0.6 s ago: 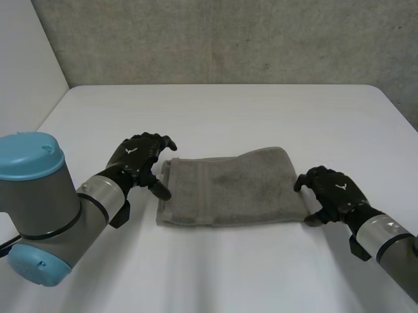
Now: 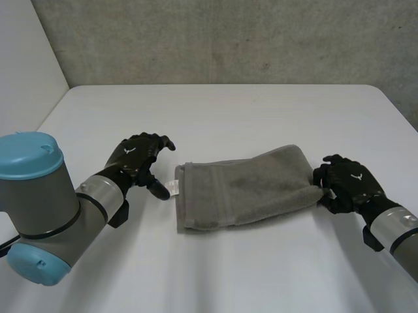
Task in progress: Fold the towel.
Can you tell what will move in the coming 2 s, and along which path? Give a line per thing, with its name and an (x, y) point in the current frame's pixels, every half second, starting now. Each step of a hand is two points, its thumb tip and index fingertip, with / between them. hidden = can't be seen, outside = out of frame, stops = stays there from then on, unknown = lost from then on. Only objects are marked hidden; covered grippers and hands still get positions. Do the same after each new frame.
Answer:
grey towel: (245, 190) (215, 196) (205, 201) (206, 205) (206, 207)
left robot hand: (166, 196)/(174, 149) (149, 178)/(153, 130) (150, 183)/(151, 135) (175, 210)/(177, 163) (172, 213)/(175, 164)
right robot hand: (322, 201)/(317, 184) (213, 205)/(200, 185) (190, 224)/(177, 199) (225, 220)/(209, 172) (249, 214)/(226, 161)

